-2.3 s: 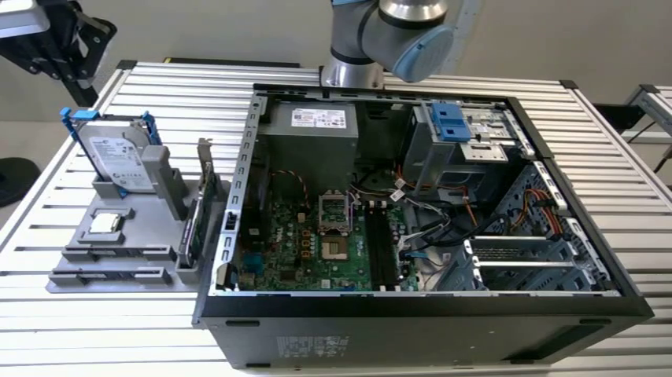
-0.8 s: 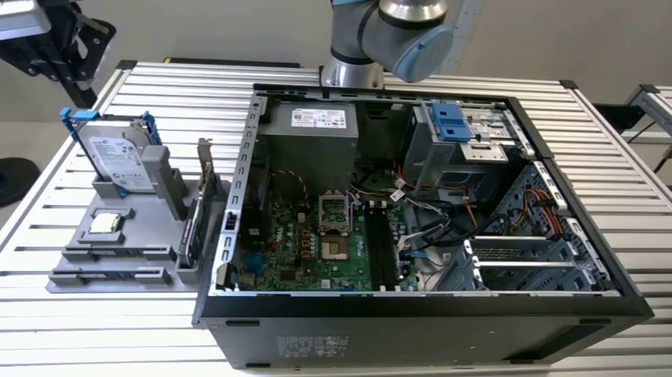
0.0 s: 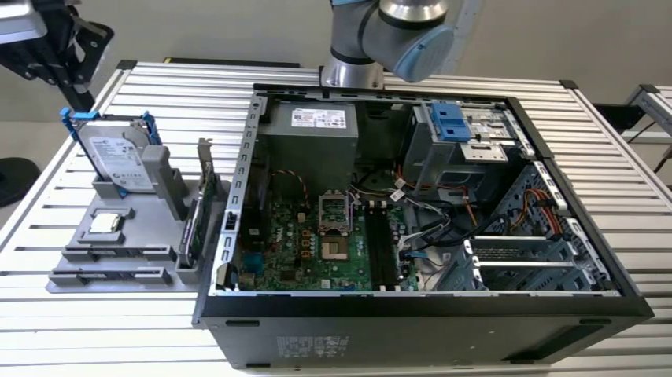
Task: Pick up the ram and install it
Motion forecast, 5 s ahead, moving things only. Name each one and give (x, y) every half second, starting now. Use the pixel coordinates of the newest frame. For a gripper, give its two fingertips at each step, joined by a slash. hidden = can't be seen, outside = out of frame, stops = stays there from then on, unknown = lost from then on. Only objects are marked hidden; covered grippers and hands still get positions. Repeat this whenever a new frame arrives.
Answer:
gripper: (85, 107)/(85, 107) (84, 110)/(84, 110) (82, 112)/(82, 112) (80, 115)/(80, 115) (78, 118)/(78, 118) (76, 121)/(76, 121) (74, 124)/(74, 124) (71, 128)/(71, 128) (69, 132)/(69, 132) (67, 136)/(67, 136) (64, 139)/(64, 139)

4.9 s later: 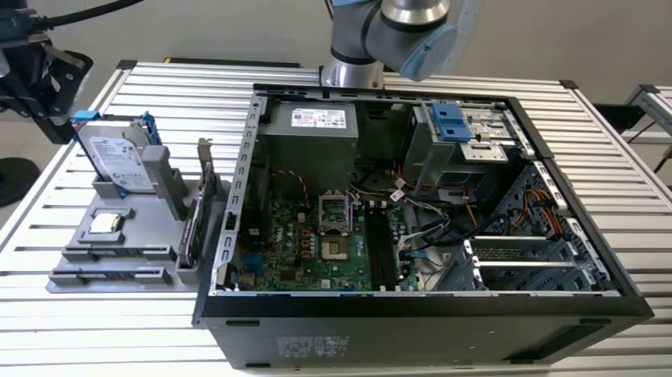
gripper: (64, 138)/(64, 138) (62, 142)/(62, 142) (60, 144)/(60, 144) (58, 148)/(58, 148) (55, 151)/(55, 151) (52, 155)/(52, 155) (50, 158)/(50, 158) (47, 161)/(47, 161) (45, 164)/(45, 164) (43, 167)/(43, 167) (42, 169)/(42, 169)

